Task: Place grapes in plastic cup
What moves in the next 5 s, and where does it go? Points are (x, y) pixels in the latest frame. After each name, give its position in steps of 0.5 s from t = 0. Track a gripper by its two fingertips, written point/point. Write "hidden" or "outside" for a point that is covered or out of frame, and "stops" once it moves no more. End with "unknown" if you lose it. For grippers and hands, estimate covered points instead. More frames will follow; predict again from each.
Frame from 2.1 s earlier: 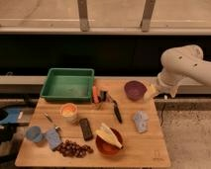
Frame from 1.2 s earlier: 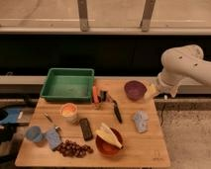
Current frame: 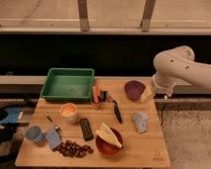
robot's right gripper: (145, 100)/(169, 95) (137, 98)/(159, 91) (119, 98)/(139, 86) (99, 110)/(116, 94) (98, 111)/(115, 95) (94, 114)/(109, 97) (71, 126)/(83, 105) (65, 132)/(76, 109) (63, 139)/(75, 117) (58, 149)/(71, 125) (58, 149)/(71, 126)

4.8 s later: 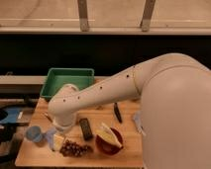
bunch of dark red grapes: (74, 150) (74, 150) (74, 150) (74, 150) (73, 152) (72, 148) (68, 136) (61, 124) (51, 116) (40, 112) (34, 109)
robot's right gripper: (58, 149)/(71, 125) (58, 152)/(71, 130) (58, 156)/(70, 135) (59, 160)/(71, 141) (63, 154)/(68, 147) (65, 147)/(66, 145) (64, 134)/(65, 133) (56, 121)/(56, 119) (47, 111)/(47, 109) (30, 106)/(31, 104) (28, 106)/(28, 104)

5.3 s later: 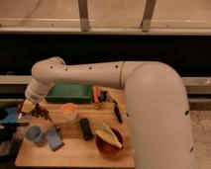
bunch of dark red grapes: (34, 110) (28, 114) (22, 118) (15, 124) (18, 127) (22, 128) (25, 129) (27, 131) (25, 134) (24, 137) (23, 139)
robot's right gripper: (28, 106)/(29, 105) (24, 110)/(24, 108) (19, 112)/(20, 110) (8, 119)/(8, 118) (10, 123)/(10, 121) (15, 123)/(16, 122) (21, 125)/(22, 124) (23, 129)/(27, 122) (22, 134)/(30, 116) (22, 134)/(31, 114) (23, 128)/(33, 106)

